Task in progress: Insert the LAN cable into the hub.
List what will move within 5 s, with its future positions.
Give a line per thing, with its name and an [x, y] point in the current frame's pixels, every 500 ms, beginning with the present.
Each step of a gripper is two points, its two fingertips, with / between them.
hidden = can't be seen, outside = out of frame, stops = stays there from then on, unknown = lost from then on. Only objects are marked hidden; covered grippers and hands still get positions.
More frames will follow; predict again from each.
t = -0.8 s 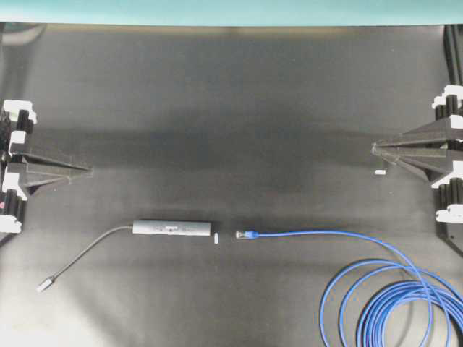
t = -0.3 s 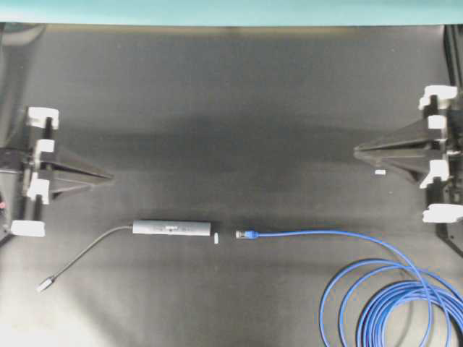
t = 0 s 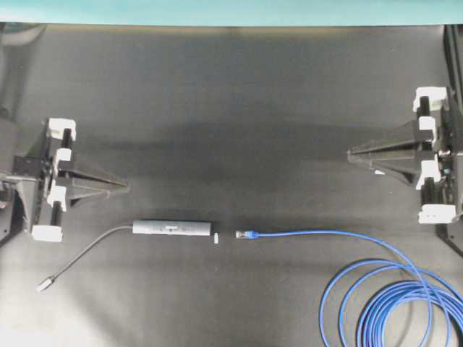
silver USB hub: [171, 228] [171, 228] [171, 228] [171, 228] [175, 227] [178, 223] [167, 205] [167, 212] stops
blue LAN cable plug: [247, 235] [247, 235] [247, 235] [247, 235] [247, 235] [247, 235] [247, 235] [247, 235] [247, 235] [248, 235] [236, 225]
robot's left gripper: [134, 178]/[134, 183] [137, 176]/[131, 216] [153, 191]/[149, 226] [173, 205]/[170, 239] [178, 218]/[176, 235] [191, 211]/[189, 228] [176, 194]/[175, 212] [176, 200]/[175, 219] [177, 200]/[175, 219] [176, 201]/[174, 219] [182, 204]/[181, 222]
robot's right gripper: [350, 157]/[350, 150] [354, 154]/[354, 142] [355, 162]/[355, 130] [355, 162]/[355, 131] [355, 163]/[355, 131] [336, 194]/[336, 152] [294, 251]/[290, 207] [259, 257]/[258, 215] [251, 248]/[251, 217] [249, 240]/[249, 229] [228, 217]/[229, 205]

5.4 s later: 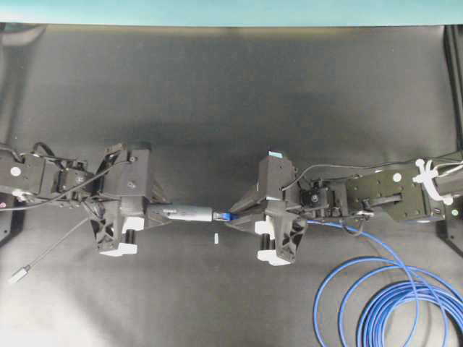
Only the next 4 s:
silver USB hub: [173, 213] [172, 213] [177, 213] [181, 213] [183, 215] [181, 214] [177, 214] [182, 218] [185, 221]
robot's left gripper: [183, 201]/[182, 219] [183, 202]/[182, 220] [186, 201]/[185, 219] [197, 202]/[195, 220] [200, 202]/[199, 220] [197, 203]/[195, 221] [191, 203]/[189, 221] [191, 187]/[187, 231] [171, 181]/[169, 225]
robot's right gripper: [225, 223]/[226, 211] [223, 223]/[223, 211] [222, 223]/[223, 211] [224, 224]/[225, 212] [223, 225]/[223, 214] [218, 224]/[219, 212] [221, 240]/[224, 198] [261, 240]/[262, 194] [301, 234]/[301, 187]

